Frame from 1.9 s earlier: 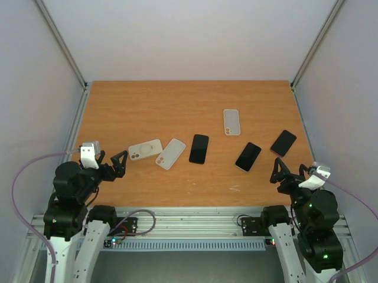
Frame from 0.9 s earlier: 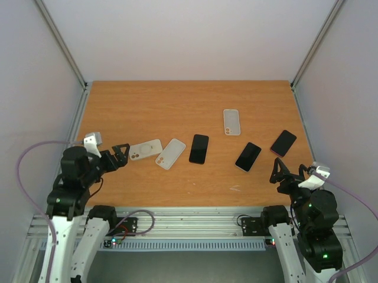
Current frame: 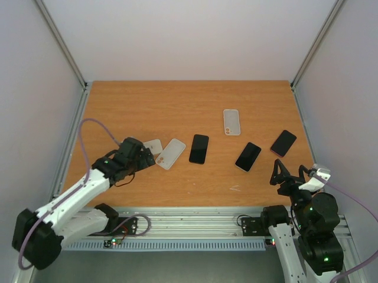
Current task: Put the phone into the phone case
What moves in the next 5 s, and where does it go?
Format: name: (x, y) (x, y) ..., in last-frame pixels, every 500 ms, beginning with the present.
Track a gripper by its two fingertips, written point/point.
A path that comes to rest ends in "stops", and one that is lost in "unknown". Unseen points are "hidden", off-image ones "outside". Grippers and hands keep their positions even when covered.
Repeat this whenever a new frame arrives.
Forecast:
clear phone case: (171, 154) (171, 154) (173, 156) (173, 163) (178, 170) (182, 175) (184, 178) (186, 181) stops
robot's left gripper: (133, 164)/(153, 156) (148, 167)/(161, 163) (157, 164)/(162, 163) (156, 164)/(156, 164) (163, 159)/(164, 159) (173, 162)/(173, 162) (181, 165)/(182, 166) (175, 152)/(184, 164) (154, 136)/(176, 145) (140, 157)/(160, 155) (137, 165)/(156, 159)
robot's right gripper: (277, 160)/(301, 165) (277, 160)/(301, 165) (276, 160)/(300, 165) (276, 160)/(300, 165) (276, 160)/(300, 165) (275, 161)/(299, 165) (273, 160)/(297, 164) (257, 156)/(280, 156) (232, 149)/(251, 148) (207, 155)/(226, 151) (193, 153)/(212, 147)

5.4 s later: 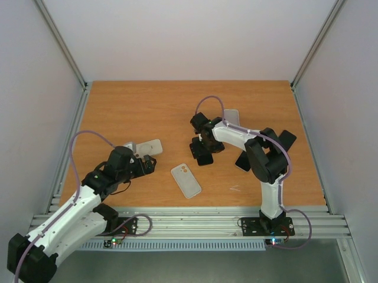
black phone: (203, 150) (202, 151) (203, 154) (202, 157) (200, 159) (197, 160) (192, 162) (186, 164) (183, 158) (184, 157) (187, 158)
robot's left gripper: (137, 166)/(155, 161) (139, 168)/(157, 162) (142, 166)/(160, 160) (157, 163)/(172, 156) (176, 158)/(190, 152) (188, 154)/(193, 151) (189, 155)/(189, 155) (180, 158)/(180, 157) (177, 151)/(177, 151) stops
robot's right gripper: (195, 156)/(213, 150) (192, 156)/(209, 149) (194, 156)/(208, 151) (200, 159)/(215, 154) (193, 162)/(207, 157) (187, 163)/(201, 159) (186, 164)/(199, 161) (179, 163)/(193, 157) (185, 162)/(192, 158) (186, 160)/(187, 159) (189, 160)/(189, 160)

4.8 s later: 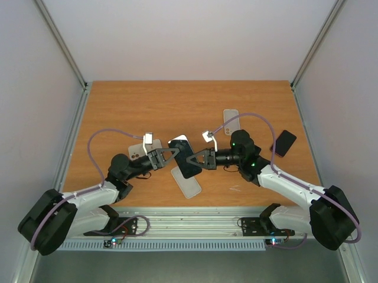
clear phone case: (186, 181) (186, 181) (186, 181) (186, 181) (185, 181) (186, 178) (188, 175) stops
black phone: (185, 157) (190, 161) (192, 169) (190, 175) (188, 177) (188, 175) (189, 173) stops
robot's left gripper: (178, 149)/(178, 149) (171, 156)/(177, 154) (160, 171)/(171, 164) (162, 179)/(175, 171) (169, 177)/(181, 169) (177, 170)/(188, 162) (179, 167)/(189, 160) (179, 170)/(189, 163) (178, 173)/(187, 168) (180, 175)/(189, 170) (180, 176)/(189, 172)
robot's right gripper: (187, 159)/(187, 159) (192, 165)/(193, 164) (194, 172)/(195, 172) (191, 178)/(192, 178) (187, 179)/(188, 179) (187, 174)/(188, 174) (188, 172)/(189, 172) (190, 175)/(195, 175) (195, 176)/(199, 176) stops

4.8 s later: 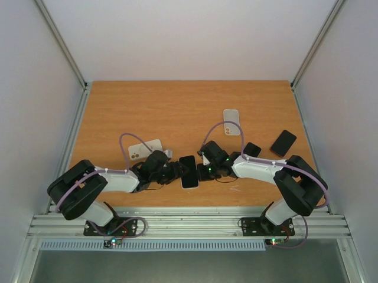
robot's left gripper: (180, 175)/(189, 170) (177, 178)/(187, 174) (179, 179)/(189, 176) (180, 179)/(189, 175) (175, 177)/(185, 172) (172, 171)/(182, 166) (174, 164)/(186, 161) stops
robot's right gripper: (196, 176)/(196, 176) (196, 178)/(198, 178) (197, 181)/(198, 181) (197, 182)/(197, 182) (197, 181)/(198, 180) (198, 172)/(201, 171) (195, 156)/(198, 155) (195, 158)/(195, 158) (195, 158)/(195, 158) stops

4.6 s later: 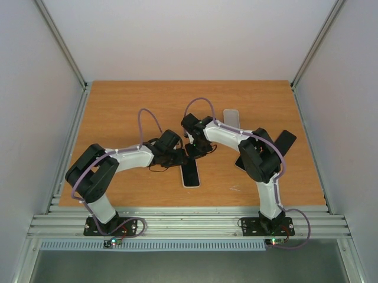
robot's left gripper: (177, 162)/(187, 160) (173, 163)/(184, 161) (167, 171)/(183, 171) (166, 163)/(179, 163) (170, 160)/(180, 159) (173, 160)/(180, 160) (169, 162)/(182, 163) (175, 169)/(196, 170) (178, 173)/(200, 175) (179, 173)/(199, 175) (176, 166)/(193, 168)
robot's right gripper: (196, 159)/(196, 159) (195, 164)/(199, 162) (203, 162)/(215, 158) (210, 168)/(224, 164) (206, 168)/(221, 164) (205, 168)/(220, 164) (205, 167)/(221, 163) (210, 163)/(231, 159) (216, 160)/(237, 158) stops

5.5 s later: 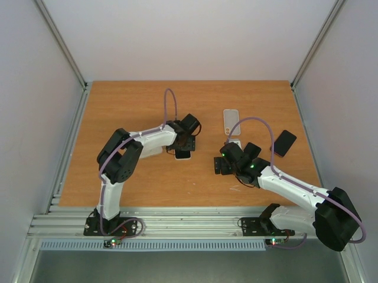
white case with ring: (145, 149) (145, 149) (145, 149) (145, 149) (142, 153) (137, 158) (137, 159) (137, 159) (138, 158) (146, 158) (167, 160)
robot's left gripper: (173, 145)/(190, 146) (171, 138)/(191, 138) (155, 130)/(174, 126) (154, 137)/(172, 132) (155, 146)/(174, 141) (146, 164)/(166, 160) (128, 163)/(149, 158) (125, 167)/(146, 162) (130, 165)/(148, 161) (139, 167)/(155, 161) (161, 167)/(174, 161)
robot's right gripper: (216, 162)/(237, 159) (216, 162)/(237, 159) (216, 162)/(237, 159) (216, 163)/(237, 160) (216, 163)/(237, 160) (216, 163)/(237, 160) (216, 163)/(237, 160) (216, 163)/(237, 160) (216, 163)/(238, 160) (213, 165)/(234, 162) (202, 164)/(221, 161)

